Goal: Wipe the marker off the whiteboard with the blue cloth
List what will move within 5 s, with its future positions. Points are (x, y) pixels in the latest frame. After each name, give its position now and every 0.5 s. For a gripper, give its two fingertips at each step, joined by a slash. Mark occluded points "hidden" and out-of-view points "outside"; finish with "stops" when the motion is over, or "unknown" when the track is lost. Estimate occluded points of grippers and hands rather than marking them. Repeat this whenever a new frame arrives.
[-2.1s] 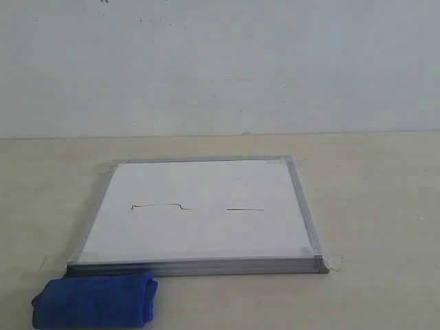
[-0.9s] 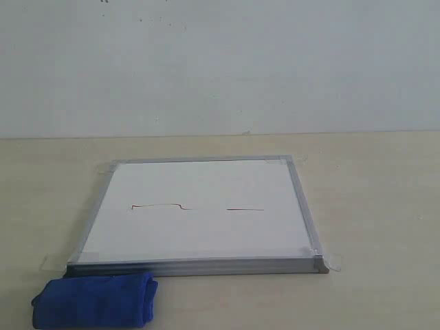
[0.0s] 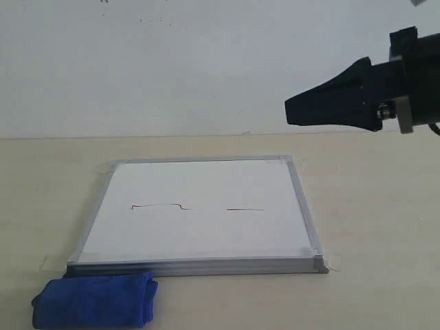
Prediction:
robot's right gripper: (285, 105)/(285, 105) (200, 160)/(200, 160) (189, 215)/(189, 215) (152, 249)/(153, 249) (155, 320)/(168, 303) outside/(103, 299) (77, 324)/(89, 273) (72, 325)/(90, 267) outside/(94, 277) outside/(93, 298) outside/(89, 315)

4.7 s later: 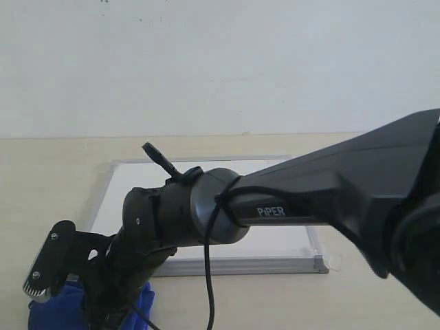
blue cloth: (91, 309) (100, 308) (193, 213) (257, 165) (269, 186) (247, 204) (260, 198) (247, 203) (232, 209) (254, 202) (245, 203)
robot's right gripper: (83, 325)/(88, 310) (88, 323)/(95, 307) (154, 195)/(166, 185) (249, 166)/(259, 161) (263, 185)/(272, 179) (236, 212)/(244, 205) (243, 205)/(251, 199) (220, 217)/(227, 210) (250, 198)/(259, 194) (216, 228)/(223, 221) (213, 223)/(221, 215)

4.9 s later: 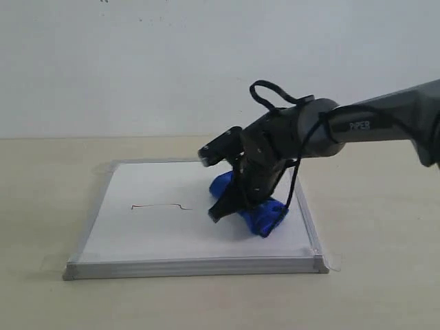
blue cloth: (248, 204) (232, 199) (217, 194) (216, 190) (272, 190) (215, 204) (197, 192) (173, 202) (166, 202) (191, 189) (185, 190)
robot's right gripper: (235, 211)/(243, 205) (224, 205)/(233, 199) (208, 195)/(217, 191) (212, 191)/(220, 186) (259, 194)/(269, 191) (217, 195)/(226, 191) (175, 194)/(184, 190) (182, 195)/(191, 191) (154, 207)/(163, 201) (205, 185)/(214, 180) (131, 215)/(140, 209)

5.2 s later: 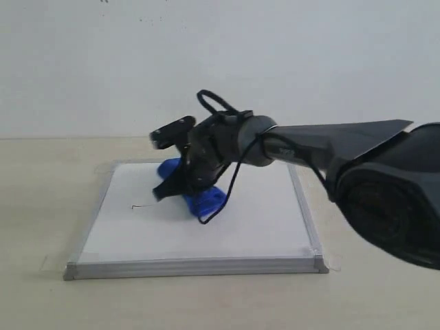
blue cloth: (191, 187) (155, 196) (158, 190) (135, 198) (178, 177) (169, 180) (135, 195) (162, 184) (150, 193) (131, 203) (155, 195)
robot's right gripper: (183, 191)/(191, 187) (137, 201)/(147, 195) (173, 182)/(182, 179) (112, 208)/(121, 201) (165, 182)/(174, 178) (138, 193)/(147, 188) (128, 202)/(137, 196) (165, 184)/(174, 181) (120, 209)/(129, 202) (137, 205)/(145, 198) (174, 193)/(181, 186)

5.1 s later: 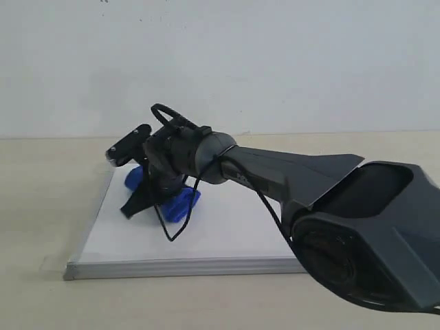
blue cloth: (162, 193) (161, 197) (167, 206) (204, 186) (279, 161) (330, 164) (328, 183) (325, 192) (324, 195) (325, 199) (325, 202)
robot's right gripper: (151, 201)/(159, 194) (145, 207)/(154, 200) (154, 207)/(163, 200) (181, 187)/(191, 180) (273, 163)/(284, 160) (316, 162)/(327, 161) (315, 182)/(326, 181) (312, 193)/(322, 192) (312, 192)/(323, 192) (309, 194)/(327, 193) (302, 195)/(336, 194)

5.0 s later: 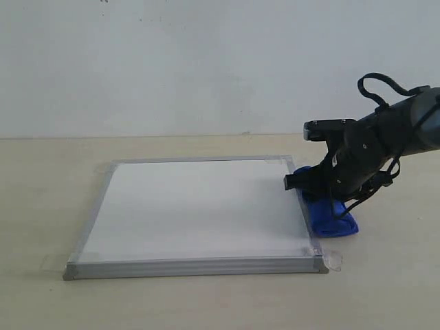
robot's right gripper: (302, 195)/(336, 194) (304, 168)/(335, 168) (319, 192)/(319, 192) (321, 171)/(321, 171) (323, 200)/(323, 200) (330, 193)/(330, 193) (339, 185)/(340, 185) (315, 195)/(315, 195) (311, 200)/(311, 200) (389, 124)/(389, 124) outside

